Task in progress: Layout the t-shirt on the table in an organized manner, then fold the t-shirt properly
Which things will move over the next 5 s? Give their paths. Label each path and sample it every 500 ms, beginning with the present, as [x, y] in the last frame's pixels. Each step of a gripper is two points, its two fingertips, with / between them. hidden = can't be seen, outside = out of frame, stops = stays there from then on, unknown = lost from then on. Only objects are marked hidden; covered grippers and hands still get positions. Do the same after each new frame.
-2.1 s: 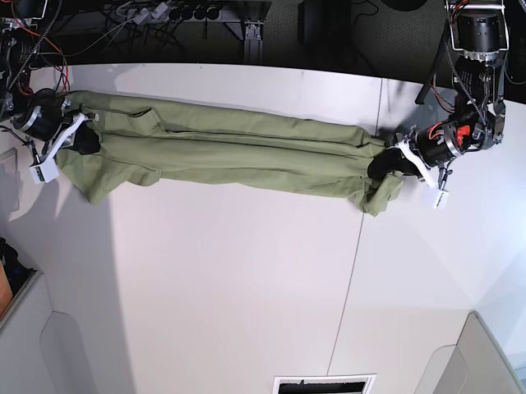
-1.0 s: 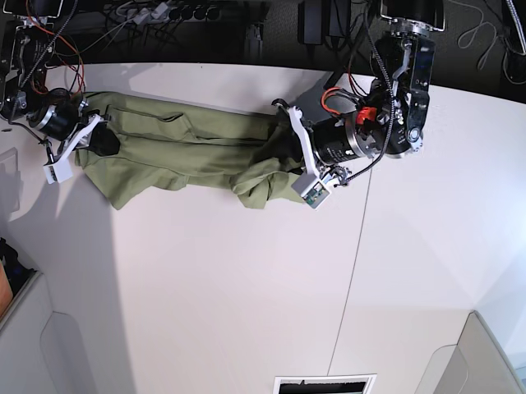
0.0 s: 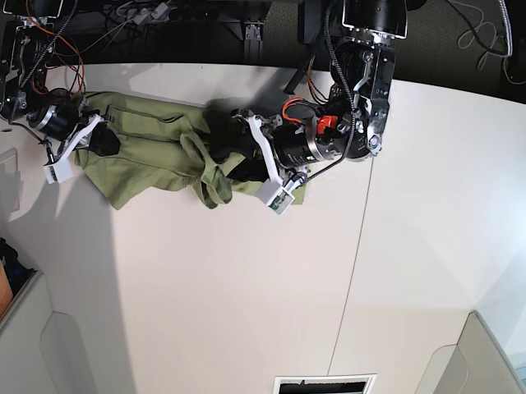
olive green t-shirt: [192, 152] [191, 152] [190, 151] [190, 151] [190, 151] [190, 151] [190, 151] [190, 151] [192, 151] [189, 151] [170, 151]
robot's left gripper: [225, 176]/[204, 157] [205, 150]/[188, 119] [168, 154]/[161, 117] [148, 158]/[142, 119] [180, 205]/[173, 192] [241, 162]/[237, 156] [275, 180]/[271, 175] [278, 178]/[274, 172] [283, 177]/[279, 172] [279, 176]/[274, 171] [283, 187]/[278, 182]
robot's right gripper: [113, 156]/[113, 156] [113, 156]/[113, 156] [113, 156]/[113, 156] [113, 156]/[113, 156] [113, 156]/[113, 156] [113, 156]/[113, 156] [113, 158]/[113, 158] [85, 191]/[69, 192] [86, 148]/[65, 144] [102, 147]/[98, 146] [70, 152]/[68, 152]

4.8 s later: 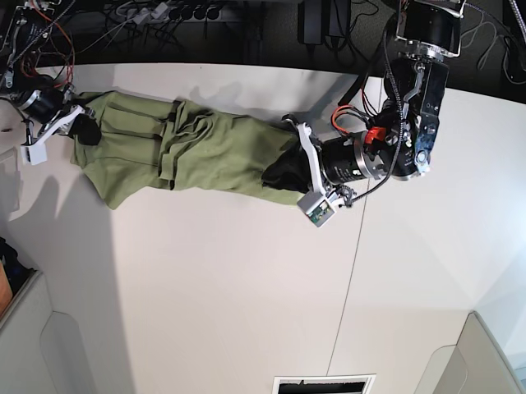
olive green t-shirt: [187, 151] [169, 157] [196, 165] [220, 161] [222, 154] [222, 154] [222, 151] [229, 150] [242, 153] [246, 160] [247, 158]
robot's left gripper: [263, 181]/[259, 176] [289, 158]/[284, 154] [275, 157]/[271, 153] [275, 156]/[270, 153] [278, 154]/[273, 151] [312, 190]/[307, 186] [236, 140]/[232, 134] [253, 140]/[248, 135] [254, 193]/[250, 188] [251, 213]/[247, 208] [272, 153]/[268, 148]
robot's right gripper: [89, 149]/[87, 148] [66, 172]/[64, 172] [159, 187]/[157, 188] [262, 161]/[249, 169] [278, 185]/[258, 200] [199, 230]/[199, 230] [199, 229]/[199, 229] [206, 211]/[206, 211] [214, 173]/[214, 174] [194, 195]/[194, 195] [254, 169]/[254, 169]

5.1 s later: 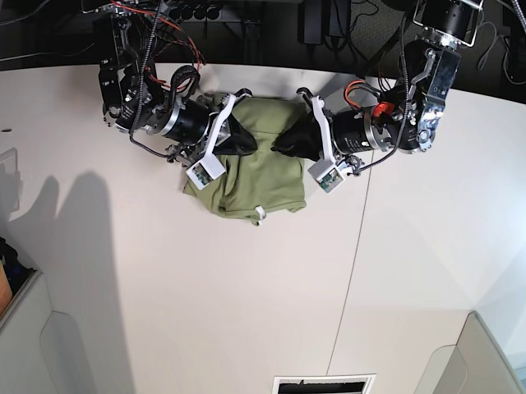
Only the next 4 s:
robot's left gripper: [276, 149]/[272, 143] [261, 144]/[257, 139] [267, 162]/[263, 156] [256, 162]/[252, 158] [256, 178]/[252, 172] [266, 178]/[262, 173] [339, 148]/[334, 143] [369, 25]/[365, 21] outside
robot's right gripper: [251, 161]/[251, 161] [254, 164]/[254, 164] [244, 184]/[244, 184] [242, 188]/[242, 188] [237, 217]/[237, 217] [232, 209]/[232, 209] [209, 161]/[209, 161] [190, 24]/[190, 24] outside

